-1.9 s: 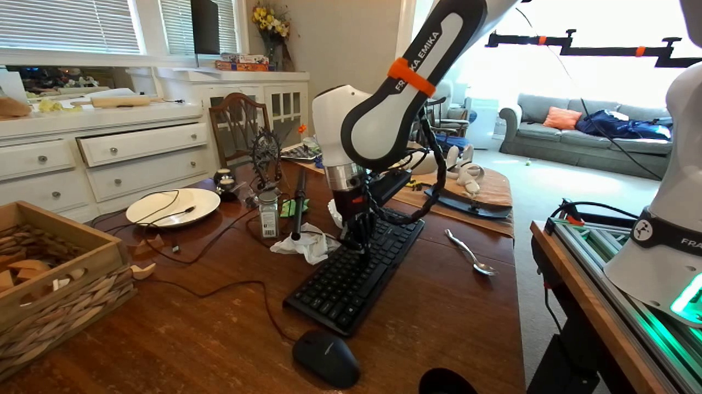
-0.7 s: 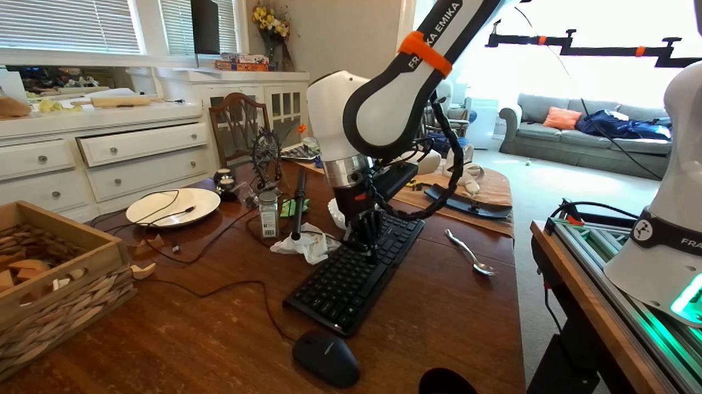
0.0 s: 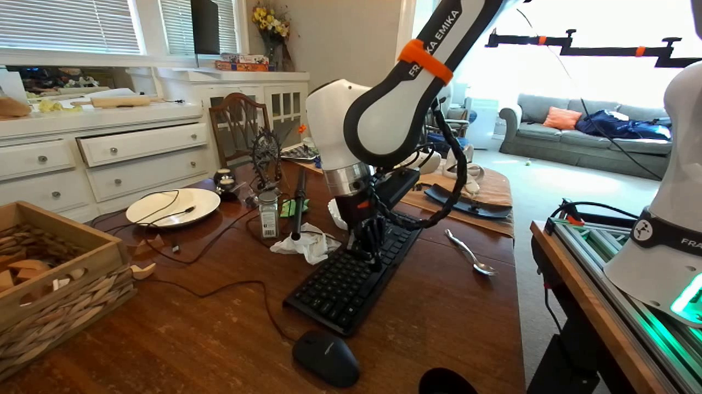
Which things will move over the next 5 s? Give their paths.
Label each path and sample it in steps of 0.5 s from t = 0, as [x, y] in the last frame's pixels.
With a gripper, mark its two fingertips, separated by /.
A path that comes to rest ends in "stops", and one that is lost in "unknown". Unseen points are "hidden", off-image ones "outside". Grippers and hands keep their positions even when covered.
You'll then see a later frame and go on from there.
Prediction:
gripper: [377, 269]/[377, 269] [379, 274]/[379, 275] [379, 277]/[379, 277] [377, 277]/[377, 277] [367, 269]/[367, 269] [352, 259]/[352, 259] [345, 264]/[345, 264] [342, 273]/[342, 273] stops

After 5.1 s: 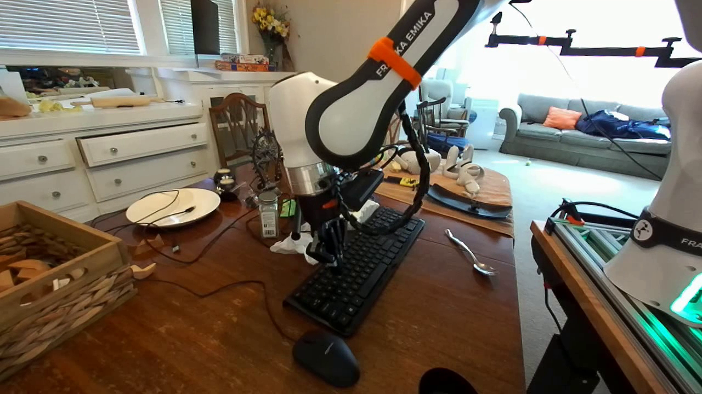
gripper: [339, 272]/[339, 273] [346, 262]/[346, 263] [354, 257]/[354, 257] [357, 254]/[356, 255] [359, 256]/[359, 256] [361, 259]/[361, 259] [358, 261]/[358, 261] [356, 262]/[356, 262] [356, 262]/[356, 262] [357, 256]/[357, 257] [370, 252]/[370, 252]

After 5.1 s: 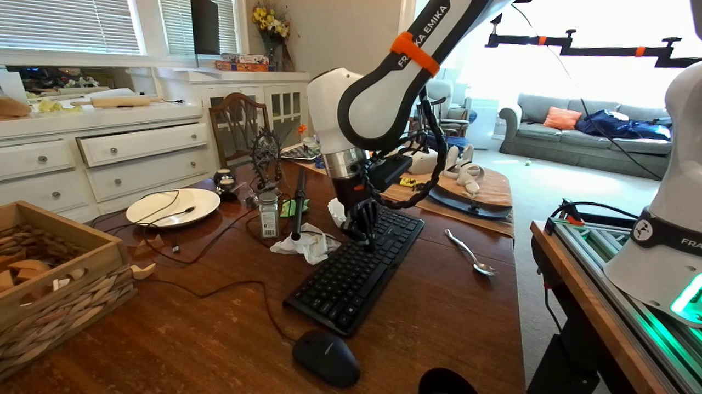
gripper: [371, 251]/[371, 251] [379, 244]/[379, 244] [378, 242]/[377, 242] [374, 245]/[373, 246] [373, 250]/[372, 251] [372, 252]/[372, 252] [374, 254]/[374, 254] [374, 256]/[374, 256] [374, 255]/[374, 256] [368, 253]/[368, 253] [354, 266]/[354, 266]

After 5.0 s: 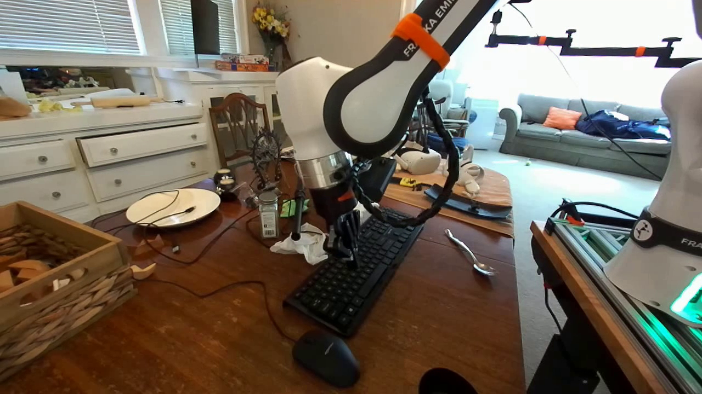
gripper: [354, 266]/[354, 266] [341, 278]/[341, 279] [344, 283]/[344, 283] [344, 287]/[344, 288] [343, 293]/[343, 293] [341, 295]/[341, 295] [341, 295]/[341, 296] [345, 294]/[345, 294] [348, 291]/[348, 292] stops

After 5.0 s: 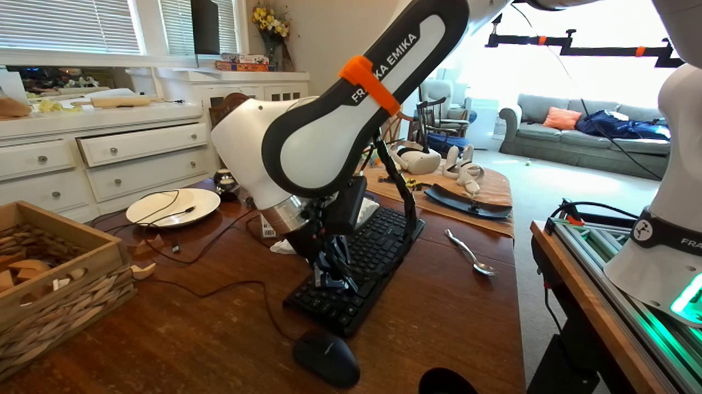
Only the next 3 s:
gripper: [353, 290]/[352, 291] [351, 293]/[351, 294] [347, 296]/[347, 296] [346, 296]/[346, 296] [337, 257]/[334, 266] [338, 192]/[324, 217] [352, 160]/[335, 186]

